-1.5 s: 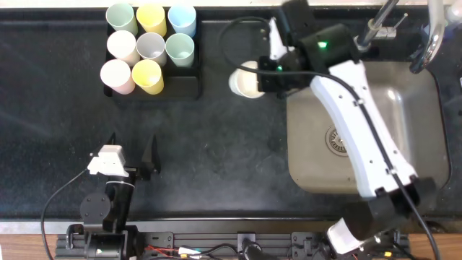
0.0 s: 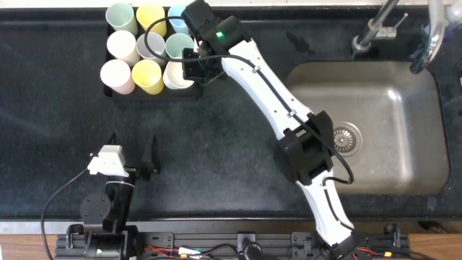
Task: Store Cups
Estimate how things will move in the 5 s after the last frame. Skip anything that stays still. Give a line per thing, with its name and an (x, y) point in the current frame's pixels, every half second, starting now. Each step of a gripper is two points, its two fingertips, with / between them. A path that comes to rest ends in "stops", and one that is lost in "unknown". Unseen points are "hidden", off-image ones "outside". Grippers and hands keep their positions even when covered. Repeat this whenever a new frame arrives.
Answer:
right gripper: (187, 76)/(193, 74) (189, 77)/(195, 76) (191, 79)/(197, 77) (192, 80)/(198, 78) (192, 81)/(201, 78) (196, 73)/(213, 70) (203, 61)/(230, 56) (286, 40)/(323, 39) (305, 68)/(349, 66) (318, 97)/(365, 94) (317, 116)/(363, 112)

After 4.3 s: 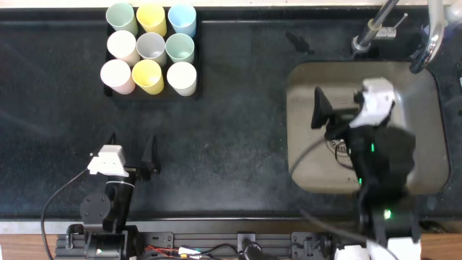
right gripper: (318, 87)/(365, 84) (318, 113)/(365, 108) (315, 122)/(360, 118) (314, 129)/(357, 125) stops

